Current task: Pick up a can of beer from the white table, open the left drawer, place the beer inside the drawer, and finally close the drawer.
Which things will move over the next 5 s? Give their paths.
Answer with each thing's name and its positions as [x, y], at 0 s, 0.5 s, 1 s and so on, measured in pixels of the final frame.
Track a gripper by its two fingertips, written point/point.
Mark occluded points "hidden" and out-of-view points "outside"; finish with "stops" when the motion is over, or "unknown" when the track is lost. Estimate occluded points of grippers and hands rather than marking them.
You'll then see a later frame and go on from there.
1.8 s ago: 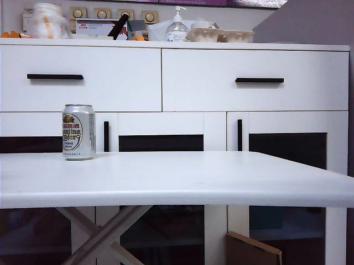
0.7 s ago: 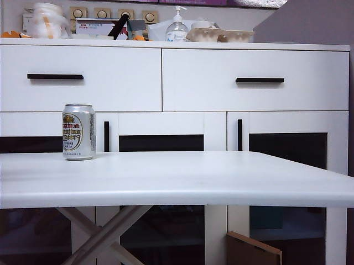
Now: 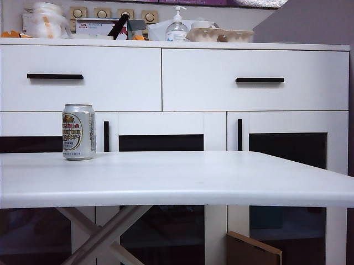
silver beer can: [79, 132] [79, 132] [79, 132] [79, 132] [79, 132] [79, 132] [79, 132] [79, 132] [76, 131] [81, 119] [107, 98]
right gripper: outside outside outside [87, 6]/[122, 24] [73, 48]/[106, 59] [63, 88]/[95, 93] [60, 112]/[89, 113] [59, 124]/[86, 122] [59, 127]/[80, 123] [65, 114]/[85, 113] [92, 93]/[111, 97]

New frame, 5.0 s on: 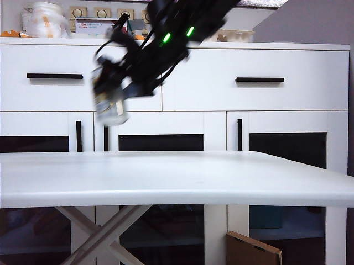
silver beer can: [110, 96] [135, 48] [157, 37] [186, 43] [202, 66] [205, 62] [204, 47] [204, 31] [202, 22] [200, 18] [199, 17]
left gripper: outside outside outside outside outside outside outside [45, 7]/[28, 35] [40, 19]/[35, 51] [44, 30]/[44, 63] [51, 44]/[52, 74]
right gripper: [95, 91]/[114, 96] [119, 41]/[141, 48] [141, 28]/[163, 37] [167, 37]/[192, 44] [183, 61]/[208, 67] [186, 55]/[211, 63] [185, 40]/[210, 49] [185, 21]/[210, 32] [183, 8]/[209, 22] [181, 2]/[207, 17] [181, 2]/[206, 17]

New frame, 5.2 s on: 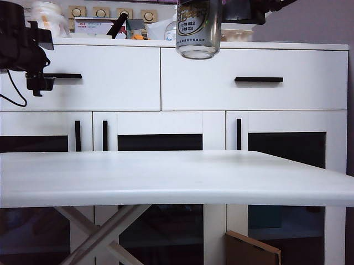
silver beer can: [199, 17] [199, 17] [199, 17] [199, 17] [199, 17] [200, 16] [200, 14] [201, 9] [203, 4] [205, 3] [204, 1]
white drawer with black handle: [80, 78] [80, 78] [80, 78] [80, 78] [80, 78] [80, 78] [79, 76] [80, 74] [79, 70] [78, 65] [77, 59]
left gripper: [53, 50]/[55, 78] [57, 56]/[58, 84] [60, 61]/[60, 81] [60, 72]/[60, 78] [61, 72]/[61, 78] [60, 72]/[60, 78] [55, 71]/[55, 76] [50, 67]/[50, 74] [42, 63]/[42, 70] [30, 58]/[30, 65] [17, 51]/[17, 59]
right gripper: [180, 2]/[206, 17] [180, 2]/[206, 17] [180, 2]/[206, 17] [180, 2]/[206, 17] [180, 2]/[206, 17] [181, 0]/[206, 15] [181, 0]/[206, 14] [182, 0]/[208, 8] [185, 0]/[210, 2] [187, 0]/[212, 2] outside

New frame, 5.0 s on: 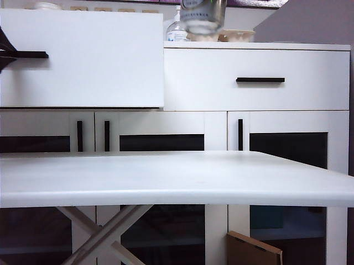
white drawer with black handle: [77, 59] [77, 54] [76, 51] stops
left gripper: [17, 51]/[16, 59] [6, 45]/[5, 54] outside outside outside outside outside outside outside outside outside

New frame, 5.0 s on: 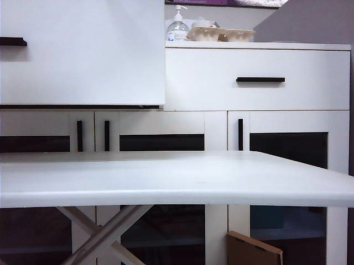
white drawer with black handle: [76, 49] [75, 49] [75, 49] [75, 49] [75, 49] [75, 49] [75, 50] [76, 54] [76, 58] [77, 61] [77, 63]
left gripper: outside outside outside outside outside outside outside [19, 28]/[14, 28] [23, 33]/[19, 33] [20, 37]/[15, 37] [26, 43]/[20, 43]

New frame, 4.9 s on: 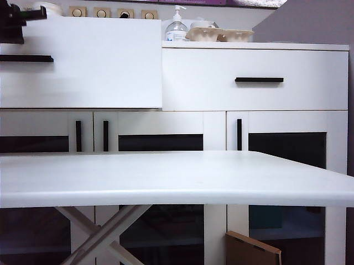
white drawer with black handle: [77, 62] [78, 69] [79, 73] [79, 76] stops
left gripper: [23, 43]/[18, 43] [43, 46]/[37, 46] [58, 54]/[53, 55] [68, 61]/[63, 62] [70, 62]/[64, 62] [67, 68]/[61, 68] outside outside outside outside outside

